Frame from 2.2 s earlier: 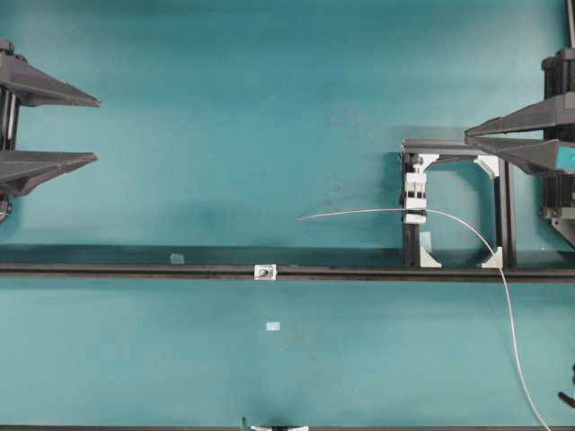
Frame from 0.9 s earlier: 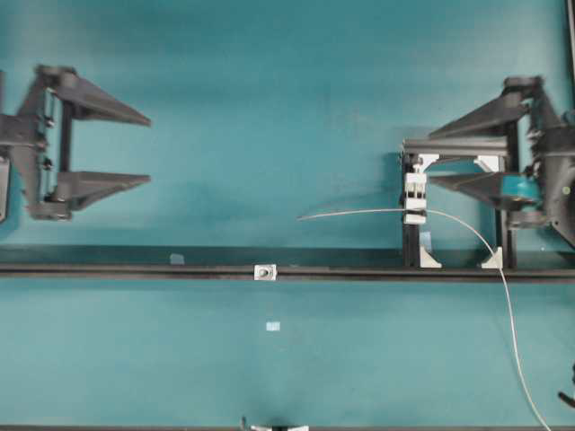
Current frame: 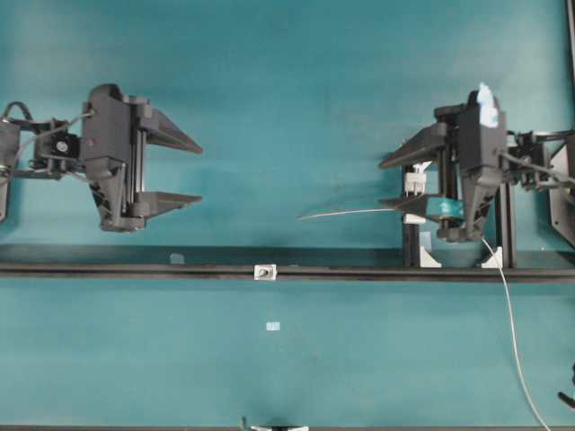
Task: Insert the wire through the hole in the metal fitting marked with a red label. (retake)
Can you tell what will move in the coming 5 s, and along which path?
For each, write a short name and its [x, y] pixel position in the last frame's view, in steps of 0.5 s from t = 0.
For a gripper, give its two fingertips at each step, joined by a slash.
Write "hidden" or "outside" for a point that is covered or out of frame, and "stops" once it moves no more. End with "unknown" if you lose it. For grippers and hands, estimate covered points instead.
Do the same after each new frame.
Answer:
thin white wire: [481, 237] [481, 237] [481, 237] [481, 237] [481, 237] [481, 237] [480, 235] [459, 247] [455, 253] [447, 272] [438, 294]
robot's left gripper: [201, 151]/[200, 202] [205, 153]/[205, 204] [205, 153]/[205, 204] [205, 153]/[204, 204] [205, 153]/[205, 204] [205, 153]/[204, 204] [209, 150]/[209, 202] [212, 144]/[211, 197] [207, 158]/[204, 213] [211, 198]/[208, 251] [217, 223]/[214, 274]
robot's right gripper: [388, 208]/[389, 166] [362, 221]/[364, 181] [343, 227]/[345, 187] [332, 225]/[335, 187] [332, 207]/[332, 201] [333, 205]/[333, 204] [342, 192]/[342, 191] [348, 185]/[348, 183] [349, 199]/[349, 197] [339, 246]/[338, 245] [337, 283]/[337, 281]

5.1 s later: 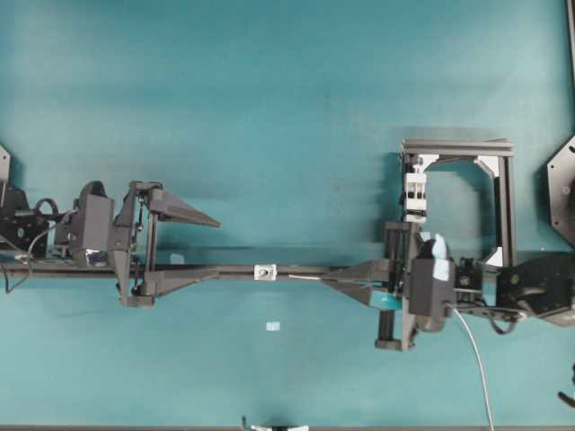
thin white wire: [435, 301] [426, 308] [425, 308] [424, 308] [421, 310] [415, 312] [406, 312] [394, 313] [383, 316] stops
robot's left gripper: [218, 222]/[215, 274] [230, 228]/[229, 278] [233, 226]/[232, 275] [232, 226]/[231, 275] [232, 226]/[231, 275] [233, 227]/[232, 276] [235, 230]/[234, 280] [237, 231]/[235, 280] [239, 233]/[238, 282] [244, 238]/[243, 287] [244, 245]/[243, 287]
robot's right gripper: [331, 286]/[331, 284] [326, 282]/[326, 281] [326, 281]/[326, 279] [326, 281]/[326, 279] [322, 285]/[322, 283] [319, 286]/[319, 284] [313, 278]/[313, 276] [302, 274]/[302, 272] [285, 281]/[285, 279] stops

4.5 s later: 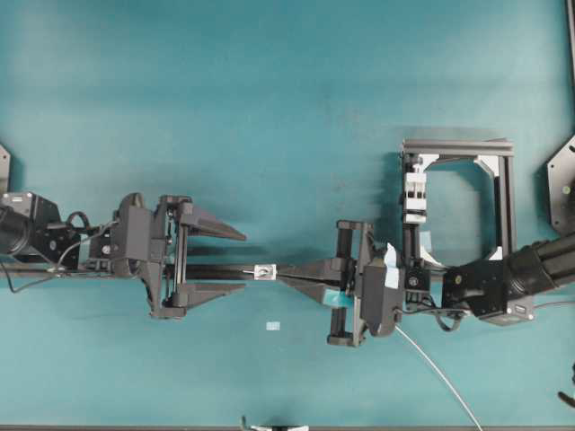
thin white wire: [382, 315] [382, 315] [382, 315] [382, 315] [382, 315] [382, 315] [382, 315] [374, 318] [363, 313] [350, 306] [338, 302]
robot's left gripper: [244, 238]/[243, 287] [244, 245]/[243, 287] [245, 244]/[243, 287] [247, 261]/[246, 271] [247, 266]/[247, 267] [246, 267]/[246, 268] [247, 268]/[247, 268] [244, 268]/[244, 268] [214, 265]/[214, 265] [181, 262]/[181, 262] [153, 257]/[153, 257]
robot's right gripper: [283, 282]/[284, 280] [284, 282]/[284, 280] [284, 282]/[284, 280] [284, 282]/[284, 280] [284, 282]/[284, 280] [284, 282]/[284, 280] [282, 305]/[285, 264] [282, 311]/[286, 257] stops

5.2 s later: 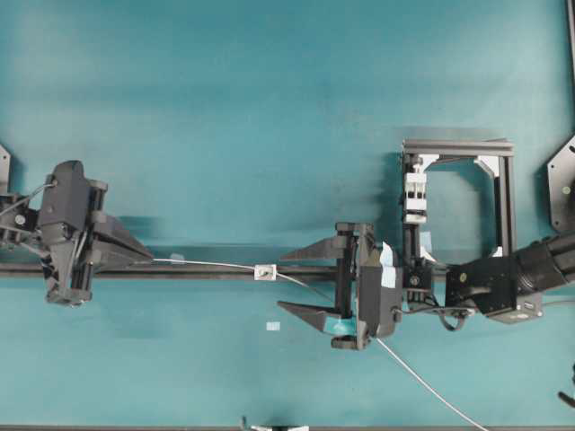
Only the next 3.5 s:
robot's left gripper: [147, 256]/[147, 257] [146, 258]/[146, 258] [149, 234]/[142, 283] [156, 208]/[153, 258] [160, 187]/[157, 239] [162, 176]/[161, 228] stops
robot's right gripper: [285, 312]/[288, 259] [285, 312]/[288, 259] [285, 312]/[288, 259] [287, 311]/[291, 258] [300, 293]/[304, 239] [310, 269]/[317, 215] [312, 260]/[320, 206] [312, 254]/[322, 202]

